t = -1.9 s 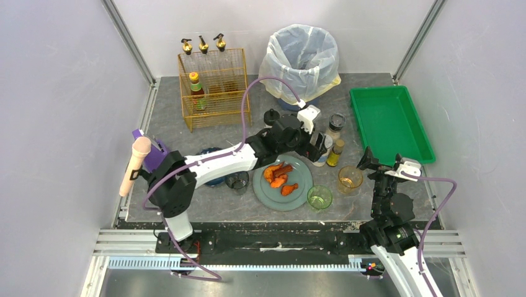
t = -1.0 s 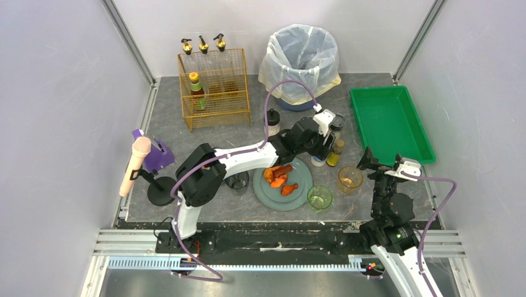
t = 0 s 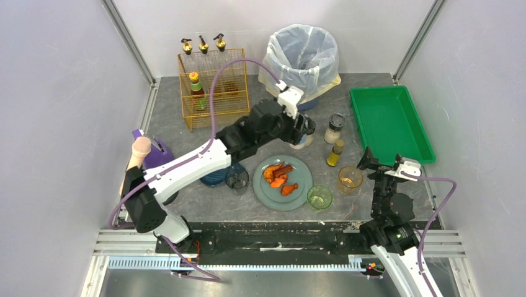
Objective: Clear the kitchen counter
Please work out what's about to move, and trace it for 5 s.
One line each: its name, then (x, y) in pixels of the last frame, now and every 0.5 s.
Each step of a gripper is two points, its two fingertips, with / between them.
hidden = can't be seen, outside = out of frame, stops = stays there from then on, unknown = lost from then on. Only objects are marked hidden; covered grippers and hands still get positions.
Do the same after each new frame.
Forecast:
blue-labelled jar with silver lid: (301, 132) (235, 94) (223, 84) (218, 89) (215, 92) stops
robot's left gripper: (292, 119)/(306, 128) (225, 86)/(242, 87) (206, 65)/(223, 63) (206, 78)/(221, 76) (209, 83)/(224, 82) (208, 80)/(227, 76) (234, 83)/(255, 82) (281, 103)/(300, 110) (320, 133)/(333, 148) (334, 138)/(344, 151) (342, 145)/(346, 151)

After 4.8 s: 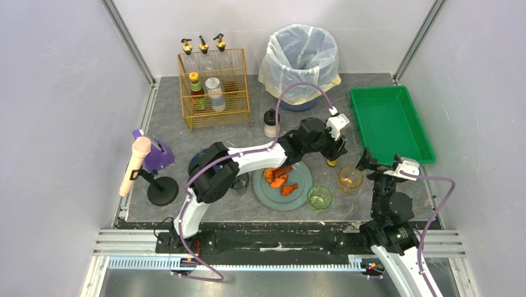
small yellow bottle: (335, 153) (334, 157) (319, 129) (264, 96) (233, 80) (230, 84) (232, 92) stops
robot's left gripper: (340, 142)/(347, 152) (339, 148)/(343, 153) (327, 121)/(332, 127) (262, 79)/(270, 81) (227, 65)/(234, 66) (227, 66)/(234, 67) (231, 83)/(238, 83) (227, 83)/(244, 83) (239, 77)/(261, 78) (256, 108)/(277, 110) (261, 117)/(281, 119)

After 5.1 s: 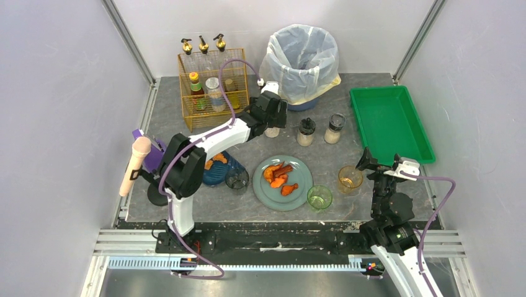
spice jar with black spout lid: (272, 123) (272, 124) (267, 119) (243, 107) (203, 101) (194, 103) (196, 111) stops
robot's left gripper: (262, 117)/(282, 119) (264, 117)/(281, 119) (260, 118)/(276, 120) (223, 98)/(239, 97) (184, 99)/(199, 94) (183, 100)/(198, 95) (187, 107)/(201, 103) (187, 109)/(203, 104) (190, 111)/(209, 105) (223, 109)/(243, 107) (274, 121)/(292, 125)

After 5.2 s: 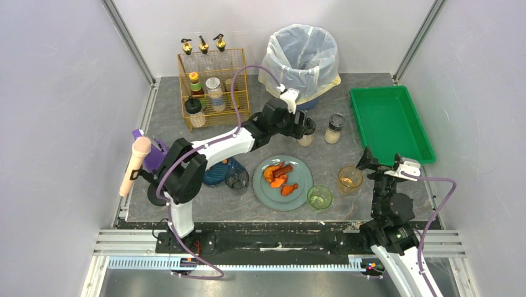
spice jar with black knob lid: (306, 132) (306, 132) (301, 131) (275, 121) (238, 105) (216, 99) (216, 99) (215, 105) (215, 110) (215, 110) hidden
robot's left gripper: (289, 122)/(306, 129) (301, 121)/(317, 129) (298, 123)/(311, 130) (273, 108)/(288, 113) (224, 96)/(240, 96) (201, 89)/(217, 86) (204, 95)/(218, 92) (205, 100)/(220, 97) (207, 104)/(221, 101) (208, 111)/(225, 106) (220, 113)/(239, 109)

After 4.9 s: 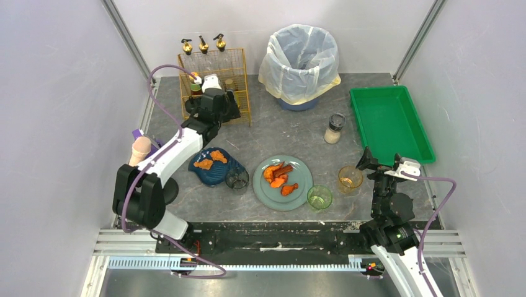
spice jar with flat grey lid: (334, 129) (334, 129) (334, 129) (334, 129) (335, 128) (328, 129) (307, 134) (281, 125) (257, 102) (241, 94) (236, 94)
robot's left gripper: (217, 112)/(236, 107) (258, 113)/(276, 115) (304, 115)/(320, 125) (323, 118)/(336, 129) (331, 118)/(343, 128) (329, 120)/(339, 129) (302, 126)/(313, 133) (277, 118)/(290, 123) (251, 95)/(265, 98) (229, 87)/(243, 88) (227, 86)/(241, 86)

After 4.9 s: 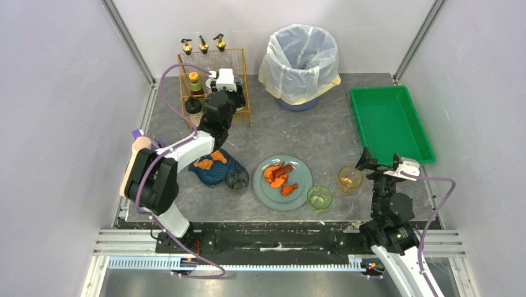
spice jar with flat grey lid: (236, 94) (234, 102) (233, 107) stops
grey-green plate with food: (283, 183) (283, 183) (283, 183) (283, 183) (283, 183) (283, 183) (283, 183) (283, 183) (282, 181) (286, 167) (293, 146)
robot's left gripper: (228, 86)/(242, 86) (226, 94)/(239, 94) (228, 101)/(241, 100) (225, 105)/(243, 104) (228, 104)/(247, 101) (218, 143)/(236, 139) (206, 155)/(226, 153) (198, 160)/(218, 158) (198, 160)/(217, 158) (206, 158)/(225, 155) (235, 154)/(251, 150)
robot's right gripper: (366, 146)/(394, 153) (366, 146)/(394, 152) (366, 146)/(394, 152) (366, 146)/(394, 152) (364, 146)/(392, 151) (350, 140)/(378, 140) (306, 157)/(326, 153) (300, 165)/(313, 162) (304, 167)/(305, 167) (311, 153)/(311, 153) (320, 143)/(322, 144)

